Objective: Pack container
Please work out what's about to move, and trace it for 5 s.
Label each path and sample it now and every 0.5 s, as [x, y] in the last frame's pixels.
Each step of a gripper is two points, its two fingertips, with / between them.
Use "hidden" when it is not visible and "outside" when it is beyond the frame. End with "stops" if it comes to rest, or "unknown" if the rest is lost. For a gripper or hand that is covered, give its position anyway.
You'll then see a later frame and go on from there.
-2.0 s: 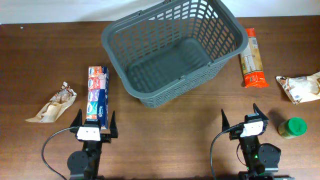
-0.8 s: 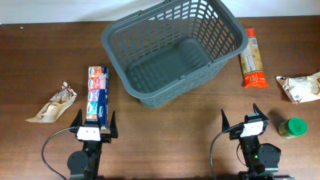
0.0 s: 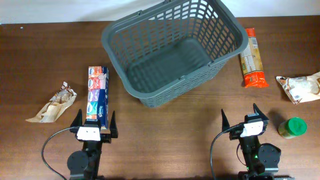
robot's left gripper: [85, 111]/[112, 112] [85, 111]/[112, 112] [85, 108]/[113, 110] [100, 106]/[126, 115] [94, 115]/[122, 123] [87, 89]/[117, 97] [89, 69]/[125, 84] [149, 69]/[176, 96] [150, 72]/[177, 97] [162, 84]/[162, 84] [154, 95]/[154, 95]
robot's right gripper: [224, 110]/[251, 105] [224, 110]/[251, 105] [224, 110]/[251, 105] [222, 110]/[248, 106] [238, 97]/[268, 96] [254, 53]/[291, 49] [251, 40]/[288, 29] [235, 32]/[265, 21] [229, 22]/[257, 16] [236, 15]/[236, 15] [241, 18]/[241, 18]

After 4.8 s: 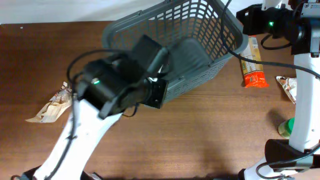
grey plastic basket: [174, 51] [174, 51] [174, 51] [174, 51] [174, 51] [173, 49] [173, 47] [175, 45] [176, 43] [178, 42] [180, 42]
robot's left gripper: [155, 92]/[155, 92] [164, 100]/[164, 100] [166, 116]/[166, 116] [169, 112]/[169, 112] [169, 112]/[169, 112] [160, 103]/[160, 103] [145, 95]/[145, 95] [136, 90]/[136, 90] [133, 85]/[133, 85] [123, 74]/[123, 74] [120, 71]/[120, 71]
robot's right gripper: [239, 15]/[239, 15] [239, 21]/[239, 21] [236, 26]/[236, 26] [233, 36]/[233, 36] [232, 39]/[232, 39] [233, 42]/[233, 42] [232, 43]/[232, 43] [232, 47]/[232, 47] [227, 51]/[227, 51] [224, 55]/[224, 55] [224, 54]/[224, 54]

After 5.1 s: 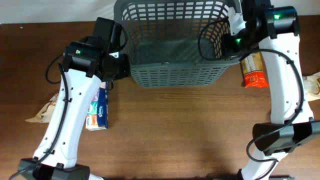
grey plastic basket: [180, 42] [180, 42] [180, 42] [180, 42] [180, 42] [180, 42] [180, 42] [178, 42] [173, 42] stops
robot's left gripper: [120, 71]/[120, 71] [78, 72]/[78, 72] [55, 79]/[55, 79] [55, 82]/[55, 82] [55, 83]/[55, 83] [55, 85]/[55, 85] [55, 85]/[55, 85] [55, 85]/[55, 85] [56, 85]/[56, 85] [56, 85]/[56, 85] [35, 89]/[44, 85]
robot's right gripper: [224, 52]/[224, 52] [264, 16]/[264, 16] outside [277, 21]/[277, 21] [250, 20]/[250, 20] [246, 27]/[246, 27] [244, 28]/[244, 28] [239, 28]/[239, 28] [234, 29]/[234, 29] [242, 28]/[242, 28] [305, 38]/[306, 39]

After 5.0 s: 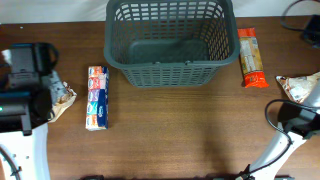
robot's left gripper: [35, 89]/[44, 85] outside/[28, 86] outside/[29, 85] outside/[31, 82] outside/[31, 82] outside/[31, 82] [0, 108]/[33, 85] [0, 108]/[33, 85] [1, 107]/[34, 84] stops
robot's right gripper: [305, 38]/[306, 39] [310, 36]/outside [313, 90]/outside [312, 114]/outside [307, 111]/[319, 137] [296, 116]/[308, 140] [294, 117]/[306, 141] [291, 118]/[302, 142] [292, 116]/[302, 140] [285, 120]/[295, 143] [287, 118]/[297, 140]

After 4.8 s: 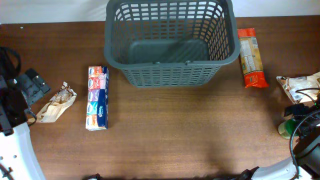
robot's left gripper: [3, 108]/[35, 85] [4, 109]/[36, 86] [4, 109]/[36, 86] [4, 109]/[36, 86] [4, 109]/[36, 86] [3, 107]/[35, 84] [3, 107]/[35, 84] [6, 113]/[38, 91] stops
robot's right gripper: [286, 118]/[297, 141] [284, 118]/[295, 140] [284, 117]/[295, 139] [284, 121]/[292, 137] [284, 122]/[291, 136] [306, 79]/[314, 94] outside [187, 21]/[203, 20] [186, 37]/[201, 36] [188, 54]/[202, 53] [189, 64]/[203, 62]

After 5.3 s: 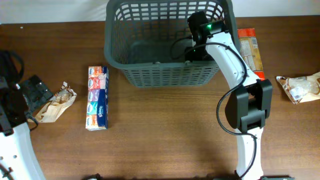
robot's right gripper: [189, 64]/[203, 63] [189, 64]/[202, 63] [189, 64]/[203, 63] [185, 65]/[207, 62] [187, 27]/[213, 25] [257, 10]/[287, 18] outside outside [312, 71]/[316, 94] [307, 76]/[314, 97] [302, 79]/[310, 99]

